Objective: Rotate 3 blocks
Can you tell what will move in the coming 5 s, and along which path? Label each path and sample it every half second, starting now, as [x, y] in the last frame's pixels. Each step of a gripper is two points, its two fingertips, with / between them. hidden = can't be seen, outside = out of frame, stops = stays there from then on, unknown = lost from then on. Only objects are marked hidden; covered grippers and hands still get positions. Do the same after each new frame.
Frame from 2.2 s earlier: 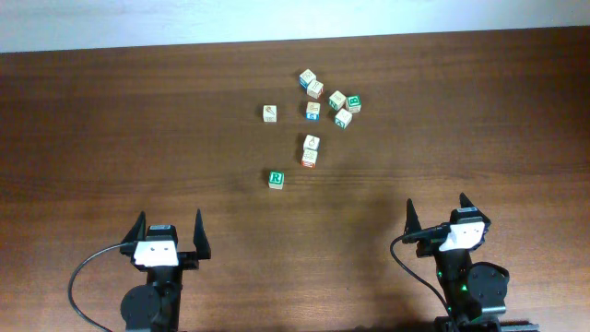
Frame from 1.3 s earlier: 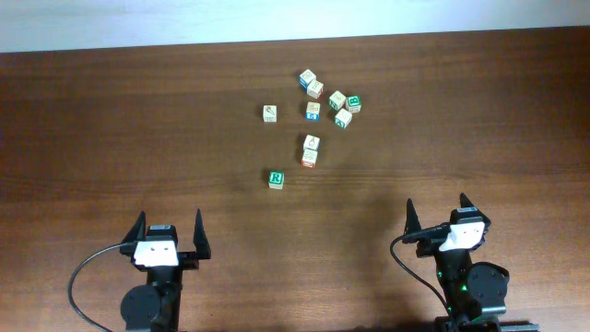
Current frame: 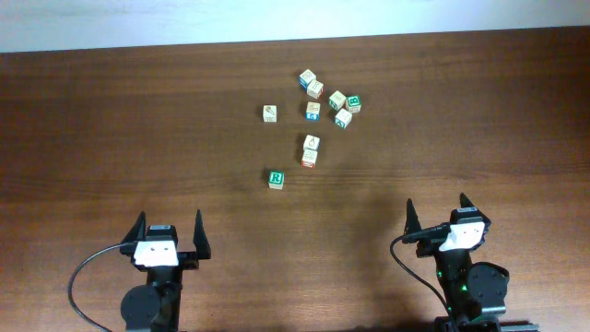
robot's left gripper: [147, 213]/[198, 211] [147, 213]/[198, 211] [147, 213]/[198, 211] [147, 213]/[198, 211] [147, 213]/[197, 211] [147, 213]/[197, 211] [148, 211]/[199, 210] [144, 203]/[196, 203] [150, 171]/[201, 175] [159, 163]/[208, 167] [179, 147]/[223, 151]
robot's right gripper: [409, 201]/[457, 194] [409, 201]/[457, 194] [409, 201]/[457, 194] [409, 201]/[457, 194] [409, 201]/[457, 194] [409, 201]/[457, 194] [409, 201]/[457, 194] [410, 199]/[459, 190] [413, 193]/[464, 183] [391, 167]/[435, 153] [369, 157]/[403, 147]

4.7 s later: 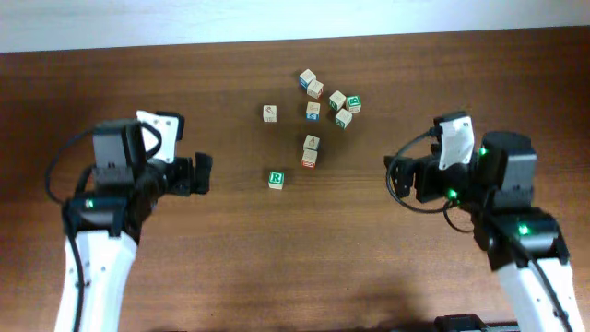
robot's left gripper: [163, 157]/[210, 161] [184, 149]/[226, 153] [187, 152]/[221, 151] [185, 157]/[216, 152] [188, 159]/[213, 154] [190, 159]/[212, 154] [192, 164]/[214, 158] stops
robot's right gripper: [386, 162]/[428, 150] [362, 148]/[393, 139] [342, 143]/[371, 139] [311, 136]/[338, 135] [305, 150]/[326, 150] [305, 144]/[323, 145] [303, 143]/[319, 144] [301, 150]/[317, 152] [303, 150]/[320, 152] [305, 154]/[317, 156] [302, 172]/[312, 173]

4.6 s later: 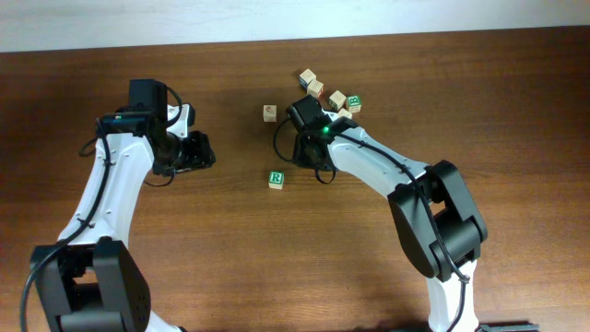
wooden block with cone picture: hidden hidden hidden hidden hidden [311, 145] [311, 145] [312, 149] [311, 162] [305, 180] [303, 185]
robot's right gripper: [306, 155]/[316, 157] [300, 175]/[309, 176] [288, 180]/[298, 181] [282, 181]/[296, 182] [284, 169]/[298, 170] [303, 130]/[324, 131] [303, 131]/[322, 133] [308, 134]/[319, 135] [306, 151]/[317, 152] [298, 171]/[309, 172] [296, 176]/[313, 177]

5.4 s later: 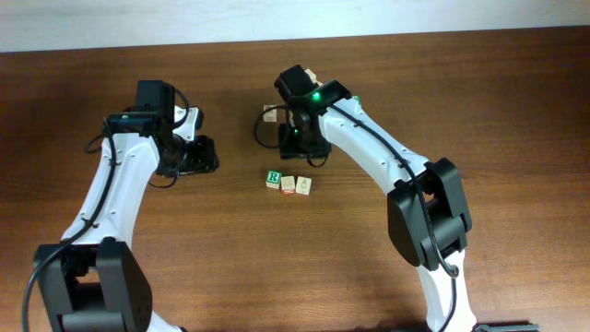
robot's left gripper: [196, 166]/[218, 163] [185, 152]/[207, 152] [180, 152]/[204, 151] stops
robot's right gripper: [283, 154]/[301, 153] [265, 153]/[276, 151] [267, 156]/[273, 155] [270, 170]/[270, 170] [269, 173]/[270, 173] [283, 162]/[284, 162] [282, 166]/[283, 166] [286, 172]/[286, 172] [287, 172]/[287, 172] [325, 151]/[325, 151] [321, 185]/[322, 185]

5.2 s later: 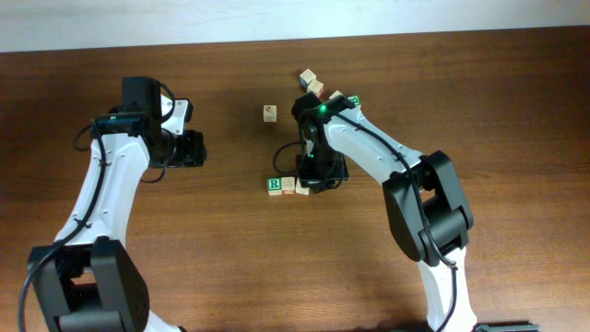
robot's left gripper: [181, 155]/[206, 154] [181, 155]/[206, 154] [192, 166]/[200, 164] [232, 173]/[232, 173] [238, 174]/[238, 174] [252, 177]/[252, 177] [265, 183]/[265, 183] stops
robot's right gripper: [314, 189]/[314, 189] [309, 184]/[309, 184] [317, 181]/[317, 181] [314, 175]/[314, 175] [342, 154]/[343, 154] [346, 162]/[346, 162] [332, 167]/[332, 167] [322, 172]/[322, 172] [314, 174]/[314, 174] [310, 180]/[311, 180] [308, 182]/[309, 182]

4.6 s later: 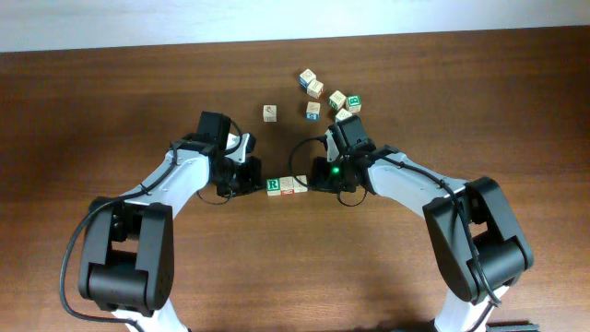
robot's right gripper: [311, 180]/[311, 180] [308, 182]/[308, 182] [306, 183]/[307, 183] [306, 184]/[306, 184] [305, 184]/[305, 184] [305, 185]/[305, 185] [305, 185]/[305, 185] [304, 185]/[305, 185] [303, 186]/[303, 186] [302, 186]/[303, 186] [301, 192]/[301, 192]

